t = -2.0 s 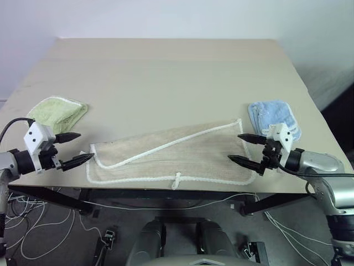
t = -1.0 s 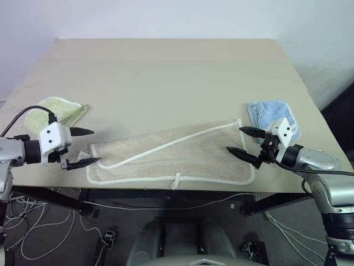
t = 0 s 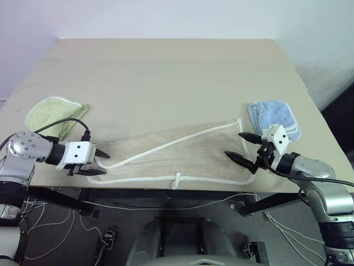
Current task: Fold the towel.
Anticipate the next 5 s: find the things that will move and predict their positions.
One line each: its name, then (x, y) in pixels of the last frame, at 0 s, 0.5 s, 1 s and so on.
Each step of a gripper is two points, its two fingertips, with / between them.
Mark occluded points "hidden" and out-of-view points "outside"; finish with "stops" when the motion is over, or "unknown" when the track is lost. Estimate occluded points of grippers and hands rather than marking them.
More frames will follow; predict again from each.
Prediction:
beige towel: (177, 156) (177, 156) (177, 156) (176, 155) (175, 156) (175, 156) (173, 156) (173, 156) (173, 156) (173, 156) (173, 140)
left gripper: (110, 157)/(107, 173) (108, 163)/(107, 166) (111, 149)/(111, 152) (106, 141)/(106, 145) (108, 149)/(108, 153) (109, 150)/(109, 153) (110, 148)/(110, 152) (110, 145)/(111, 149) (112, 141)/(112, 145) (112, 141)/(113, 145) (103, 107)/(105, 110)
right gripper: (238, 134)/(224, 152) (238, 134)/(224, 152) (238, 134)/(223, 152) (247, 108)/(232, 130) (244, 103)/(237, 126) (236, 109)/(234, 123) (235, 118)/(235, 120) (233, 115)/(232, 121) (230, 112)/(229, 122) (226, 121)/(227, 123) (233, 97)/(234, 100)

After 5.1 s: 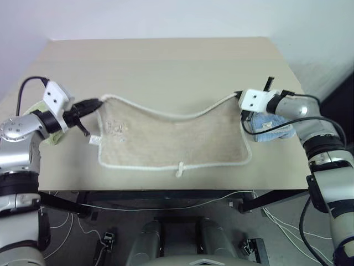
beige towel: (174, 137) (167, 82) (163, 128) (162, 142) (161, 138) stops
left gripper: (101, 100)/(103, 104) (72, 64)/(74, 68) (75, 137)/(76, 141) (76, 154)/(76, 158) (84, 131)/(85, 134) (88, 123)/(95, 131) (87, 114)/(103, 130) (104, 112)/(120, 131) (133, 126)/(143, 147) (139, 129)/(148, 150) (139, 129)/(148, 151)
right gripper: (235, 93)/(235, 95) (259, 56)/(259, 60) (248, 138)/(247, 142) (246, 153)/(245, 157) (234, 122)/(233, 126) (230, 114)/(227, 124) (237, 110)/(229, 126) (237, 124)/(229, 131) (217, 139)/(221, 151) (217, 137)/(221, 152) (221, 134)/(224, 145)

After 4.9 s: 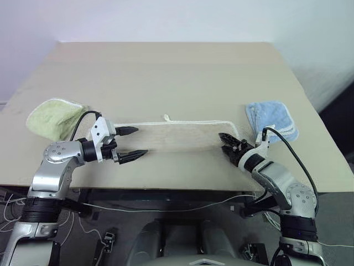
beige towel: (162, 137) (166, 136) (176, 136) (167, 134) (157, 133) stops
left gripper: (139, 129)/(148, 150) (138, 131)/(148, 152) (138, 130)/(148, 151) (139, 130)/(150, 150) (140, 131)/(151, 151) (138, 132)/(150, 152) (139, 130)/(151, 150) (139, 130)/(150, 151) (138, 132)/(149, 152) (133, 134)/(146, 153) (122, 127)/(138, 143)
right gripper: (218, 134)/(222, 147) (229, 134)/(231, 139) (241, 135)/(242, 139) (209, 135)/(209, 137) (182, 136)/(182, 138) (173, 141)/(173, 143) (179, 139)/(179, 140) (175, 129)/(170, 145) (173, 122)/(173, 124) (158, 136)/(158, 139) (165, 123)/(165, 125)

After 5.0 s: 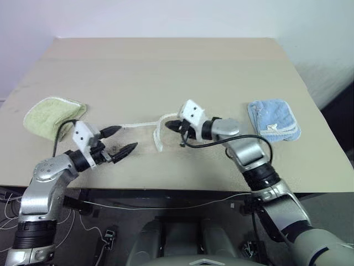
left gripper: (122, 127)/(138, 143) (119, 145)/(117, 151) (115, 140)/(114, 148) (111, 136)/(110, 145) (108, 137)/(108, 141) (140, 124)/(141, 127) (171, 136)/(173, 139) (157, 129)/(168, 139) (142, 123)/(153, 130) (147, 134)/(150, 137) (133, 129)/(134, 130)
right gripper: (165, 123)/(165, 125) (184, 112)/(184, 114) (183, 115)/(183, 117) (183, 118)/(183, 120) (187, 116)/(187, 119) (193, 116)/(193, 119) (199, 117)/(199, 119) (195, 118)/(195, 120) (182, 122)/(182, 124) (169, 132)/(169, 134) (174, 133)/(174, 135)

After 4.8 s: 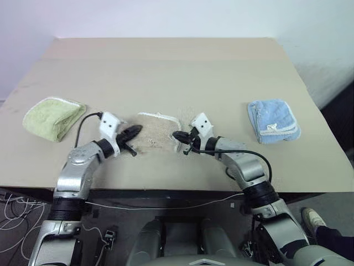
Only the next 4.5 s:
beige towel: (154, 133) (154, 133) (149, 134) (144, 135) (151, 127) (230, 97) (275, 97) (274, 107) stops
left gripper: (141, 126)/(142, 127) (120, 133)/(121, 135) (113, 135)/(113, 137) (115, 135)/(116, 138) (118, 136)/(119, 139) (137, 135)/(138, 137) (156, 136)/(157, 138) (160, 138)/(161, 140) (159, 139)/(160, 141) (152, 136)/(153, 138)
right gripper: (173, 133)/(172, 135) (175, 132)/(177, 134) (165, 131)/(169, 135) (154, 134)/(157, 136) (160, 125)/(162, 127) (235, 93)/(236, 97) (277, 100)/(278, 105) (286, 106)/(285, 122) (289, 86)/(291, 115) (239, 84)/(249, 108)

